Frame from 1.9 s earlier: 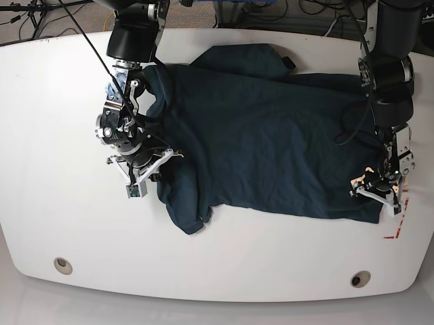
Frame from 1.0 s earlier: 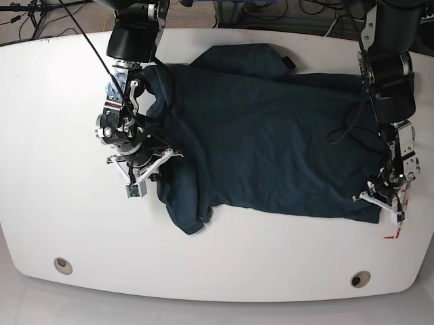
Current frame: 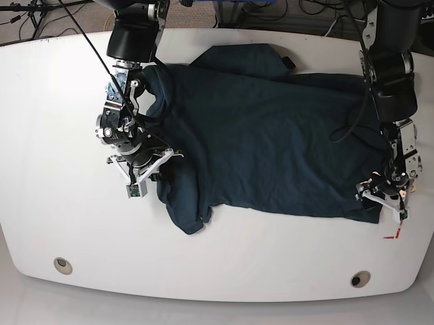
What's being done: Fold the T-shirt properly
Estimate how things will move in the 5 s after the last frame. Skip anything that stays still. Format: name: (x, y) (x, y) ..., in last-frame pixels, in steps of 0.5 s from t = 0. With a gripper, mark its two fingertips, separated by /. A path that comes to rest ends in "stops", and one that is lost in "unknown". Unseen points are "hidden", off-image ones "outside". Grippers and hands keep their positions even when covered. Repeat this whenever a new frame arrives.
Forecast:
dark blue T-shirt: (259, 137) (259, 137) (259, 137) (259, 137) (260, 135) (256, 140) (243, 169) (235, 231) (236, 293) (321, 270) (326, 249)
robot's left gripper: (392, 205)/(368, 213) (387, 202)/(365, 211) (380, 206)/(371, 209) (370, 207)/(370, 207) (382, 219)/(381, 219) (387, 222)/(386, 222) (414, 267)/(413, 267) outside outside outside (418, 261)/(417, 261)
robot's right gripper: (159, 182)/(158, 182) (159, 182)/(158, 182) (159, 182)/(158, 182) (159, 182)/(158, 182) (146, 190)/(145, 190) (127, 196)/(126, 196) (93, 243)/(91, 244) (55, 320)/(54, 320) outside outside (86, 282)/(85, 282)

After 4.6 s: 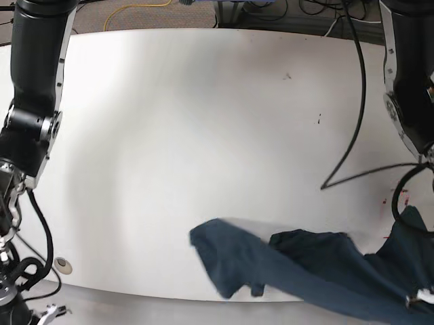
dark blue T-shirt: (332, 267) (326, 247) (335, 233) (347, 211) (356, 178) (357, 175) (357, 174) (357, 169) (355, 166) (354, 169) (355, 165)
robot's left gripper: outside (416, 251)/(415, 251) (417, 185)/(416, 185) (426, 118)/(425, 118) (405, 76)/(404, 76) (404, 68)/(404, 68) (404, 68)/(404, 68) (400, 57)/(399, 56) (349, 86)/(349, 86) (373, 100)/(372, 100) (401, 115)/(382, 111)
robot's right gripper: outside (92, 273)/(91, 273) (123, 244)/(122, 244) (155, 240)/(144, 242) (210, 227)/(181, 234) (248, 215)/(220, 225) (249, 203)/(225, 213) (249, 202)/(226, 213) (236, 207)/(212, 219) (230, 207)/(206, 220) (236, 204)/(211, 217)

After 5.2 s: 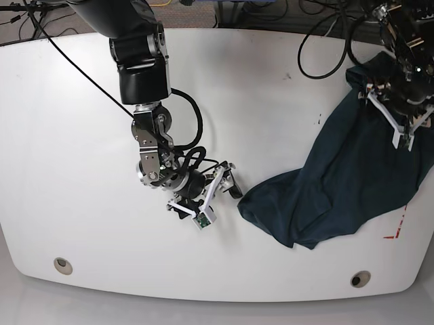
dark blue T-shirt: (355, 162) (355, 160) (355, 160) (349, 160) (340, 155) (330, 146) (323, 139) (324, 138) stops
robot's left gripper: (402, 132)/(375, 128) (387, 191)/(359, 195) (348, 190)/(323, 195) (303, 182)/(277, 180) (269, 169)/(244, 159) (246, 146)/(221, 131) (285, 153)/(258, 140) (292, 174)/(263, 159) (341, 169)/(310, 162) (404, 144)/(375, 147) (403, 119)/(374, 114)
robot's right gripper: (237, 201)/(212, 214) (235, 197)/(210, 211) (227, 193)/(201, 209) (216, 192)/(190, 207) (204, 196)/(177, 210) (206, 196)/(180, 210) (193, 184)/(167, 197) (209, 169)/(181, 185) (214, 144)/(188, 159) (218, 133)/(193, 146) (208, 142)/(207, 143)

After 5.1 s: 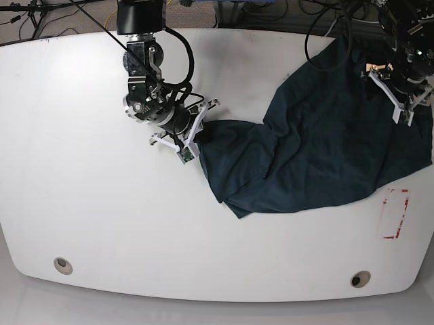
dark blue T-shirt: (327, 137) (327, 137) (327, 137) (327, 137) (327, 137) (327, 138) (325, 139) (315, 144) (309, 162) (268, 202) (241, 267)
robot's left gripper: (400, 112)/(372, 106) (394, 81)/(366, 74) (373, 71)/(346, 60) (377, 74)/(351, 61) (371, 75)/(345, 61) (362, 69)/(354, 64) (372, 75)/(371, 75) (406, 101)/(405, 100) (433, 143)/(432, 143) (430, 219)/(429, 219) outside
robot's right gripper: (208, 143)/(207, 144) (208, 145)/(207, 145) (208, 145)/(207, 145) (207, 145)/(206, 146) (211, 146)/(209, 147) (211, 148)/(210, 149) (210, 156)/(209, 157) (175, 181)/(173, 182) (154, 214)/(152, 215) (118, 277)/(116, 277) outside

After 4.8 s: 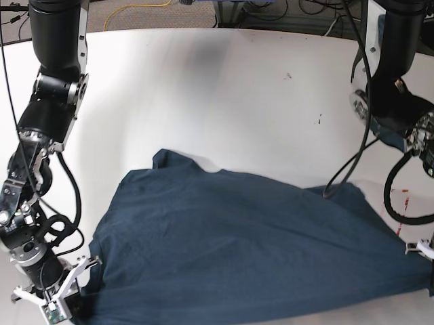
dark blue T-shirt: (241, 251) (241, 291) (227, 283) (235, 231) (243, 179) (250, 132) (250, 126) (252, 123) (254, 131) stops
robot's left gripper: outside outside (427, 310)/(426, 310) (384, 177)/(383, 177) (376, 109)/(375, 109) (380, 86)/(380, 85) (384, 72)/(381, 71) (391, 83)/(367, 71) (398, 141)/(375, 131) (404, 158)/(380, 149) (403, 159)/(379, 155)
robot's right gripper: (85, 316)/(83, 317) outside outside (75, 194)/(74, 195) (111, 114)/(110, 114) (116, 75)/(115, 76) (133, 66)/(109, 75) (137, 92)/(107, 103) (121, 144)/(91, 154) (112, 139)/(81, 150) (100, 169)/(70, 176)

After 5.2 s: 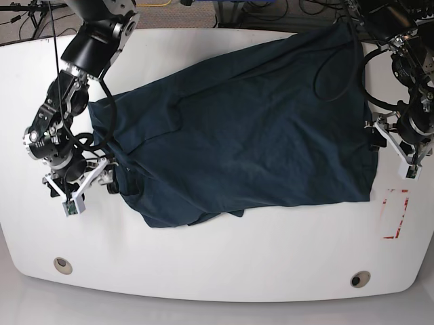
robot's left gripper: (398, 159)/(373, 155) (401, 159)/(376, 155) (399, 155)/(375, 151) (399, 154)/(375, 150) (399, 151)/(374, 147) (404, 154)/(381, 156) (388, 162)/(359, 167) (368, 175)/(339, 178) (357, 177)/(329, 179) (346, 179)/(345, 179) (352, 183)/(351, 183)
robot's right gripper: (111, 193)/(81, 198) (146, 216)/(121, 219) (144, 216)/(120, 215) (150, 211)/(127, 210) (161, 212)/(143, 212) (154, 209)/(153, 209) (160, 208)/(160, 208) (161, 205)/(160, 205) stops

